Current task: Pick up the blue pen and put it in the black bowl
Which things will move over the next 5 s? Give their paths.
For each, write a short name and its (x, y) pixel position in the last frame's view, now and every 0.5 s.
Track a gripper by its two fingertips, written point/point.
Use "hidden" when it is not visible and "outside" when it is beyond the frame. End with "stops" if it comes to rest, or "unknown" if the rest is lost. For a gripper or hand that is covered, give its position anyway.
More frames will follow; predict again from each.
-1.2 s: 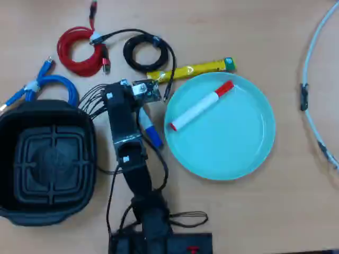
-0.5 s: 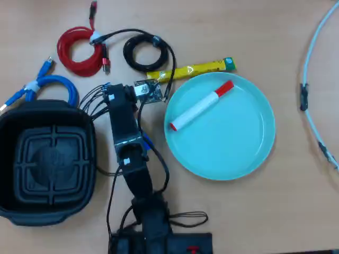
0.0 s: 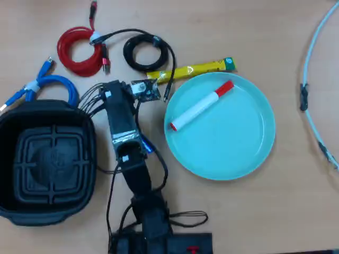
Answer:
blue-capped white marker pen: (128, 117) (118, 111) (85, 107) (61, 130) (37, 153) (31, 158) (33, 158) (37, 155) (41, 152) stops
gripper: (125, 119)/(123, 120) (112, 109)/(111, 111) (72, 101)/(72, 104) (32, 136)/(33, 138) (6, 157)/(7, 160) (4, 159)/(5, 162) (15, 162)/(15, 165) (16, 157)/(20, 166) (18, 150)/(27, 168) (36, 132)/(41, 143) (87, 84)/(94, 97)

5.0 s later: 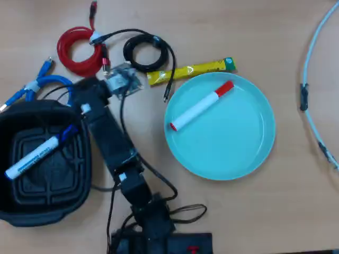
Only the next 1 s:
gripper: (87, 84)/(94, 97) (126, 108)/(132, 124) (138, 106)/(142, 122)

